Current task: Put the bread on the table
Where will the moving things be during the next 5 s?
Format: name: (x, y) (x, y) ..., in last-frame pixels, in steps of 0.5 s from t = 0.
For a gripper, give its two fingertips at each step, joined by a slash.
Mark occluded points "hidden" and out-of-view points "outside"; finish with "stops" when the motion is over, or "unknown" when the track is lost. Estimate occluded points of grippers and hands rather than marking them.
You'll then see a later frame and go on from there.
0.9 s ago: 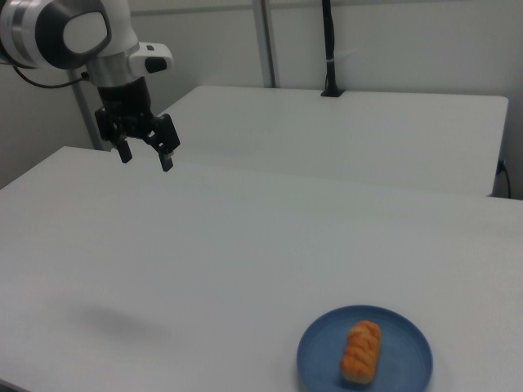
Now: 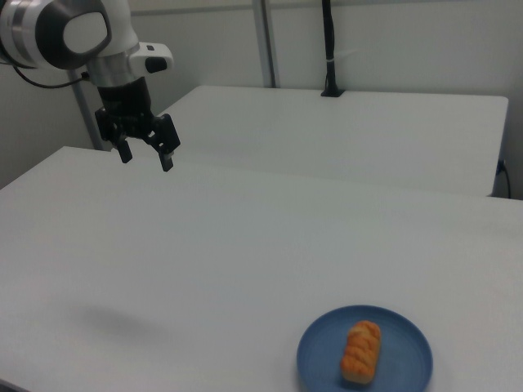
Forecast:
golden bread loaf: (360, 352) (360, 352) (360, 352) (360, 352) (360, 352) (360, 352) (360, 352) (353, 338) (339, 314) (319, 291) (244, 280)
gripper: (168, 169)/(130, 161) (167, 171)/(130, 164) (173, 174)/(135, 167) (235, 177)/(192, 171) (317, 237)/(269, 228) (368, 307)/(317, 298) (382, 338)/(332, 330) (378, 355)/(342, 349) (373, 339)/(354, 336) (332, 290)/(312, 287) (243, 257)/(224, 253)

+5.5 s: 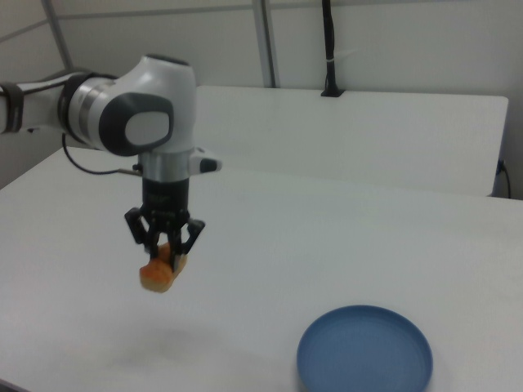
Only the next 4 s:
golden bread loaf: (163, 267) (173, 296) (181, 319) (183, 321) stops
gripper: (174, 270)/(157, 266) (172, 310)/(155, 307) (192, 322)/(176, 319) (199, 326)/(175, 322) (200, 291)/(163, 281) (185, 210)/(154, 198) (150, 165)/(125, 150) (142, 159)/(113, 148) (164, 155)/(126, 150)

